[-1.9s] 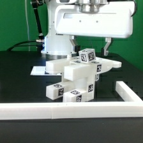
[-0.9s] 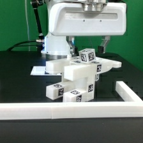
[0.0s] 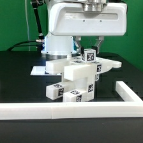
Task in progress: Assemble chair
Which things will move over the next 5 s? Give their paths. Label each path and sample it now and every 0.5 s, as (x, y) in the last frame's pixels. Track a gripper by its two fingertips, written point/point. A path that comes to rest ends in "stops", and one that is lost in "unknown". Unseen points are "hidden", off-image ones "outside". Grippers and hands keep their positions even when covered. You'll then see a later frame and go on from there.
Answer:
gripper: (83, 53)/(93, 53) (82, 53)/(93, 54) (84, 53)/(93, 54) (86, 53)/(92, 54) (83, 52)/(98, 55) (82, 53)/(106, 54) (81, 54)/(106, 54) (79, 54)/(102, 54) (85, 54)/(95, 54) (84, 54)/(95, 54) (84, 54)/(94, 55)

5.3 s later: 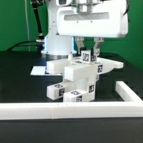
gripper: (84, 54)/(93, 55) (84, 54)/(95, 56) (78, 54)/(101, 55) (79, 55)/(105, 55) (79, 55)/(103, 55) (82, 56)/(96, 56) (84, 56)/(95, 56) (83, 56)/(94, 56) (85, 56)/(93, 57) (84, 55)/(97, 57) (84, 55)/(106, 56)

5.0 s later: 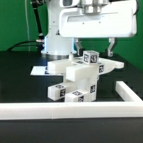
gripper: (84, 55)/(106, 56) (81, 56)/(106, 56) (80, 56)/(104, 56) (86, 56)/(96, 56) (85, 56)/(96, 56) (85, 56)/(96, 56) (87, 56)/(95, 57) (87, 56)/(97, 57) (84, 57)/(105, 58) (83, 57)/(108, 58) (80, 58)/(104, 58)

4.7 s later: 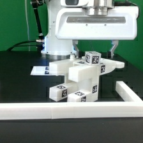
gripper: (82, 58)/(107, 58) (80, 58)/(103, 58) (87, 58)/(97, 58) (87, 58)/(98, 58) (86, 58)/(96, 58) (87, 57)/(95, 58) (86, 56)/(105, 58) (83, 57)/(107, 57) (81, 57)/(105, 57) (84, 57)/(100, 57) (87, 57)/(97, 57)

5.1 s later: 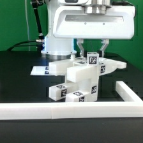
white chair with markers: (84, 78) (84, 78) (85, 78) (85, 78) (85, 78) (85, 78) (85, 78) (85, 78) (85, 78) (86, 77) (89, 77)
gripper: (87, 57)/(97, 57) (86, 57)/(96, 57) (88, 56)/(96, 57) (85, 56)/(101, 58) (83, 56)/(107, 57) (81, 57)/(106, 57) (80, 57)/(104, 57) (86, 57)/(97, 57) (86, 57)/(97, 57) (85, 57)/(95, 57) (88, 56)/(96, 57)

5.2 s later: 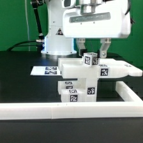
gripper: (86, 56)/(99, 57) (82, 56)/(106, 56) (80, 56)/(106, 56) (80, 56)/(103, 57) (87, 56)/(97, 56) (86, 56)/(97, 57) (86, 56)/(97, 57) (81, 49)/(106, 49) (81, 44)/(106, 44) (80, 43)/(104, 41) (82, 43)/(105, 42)

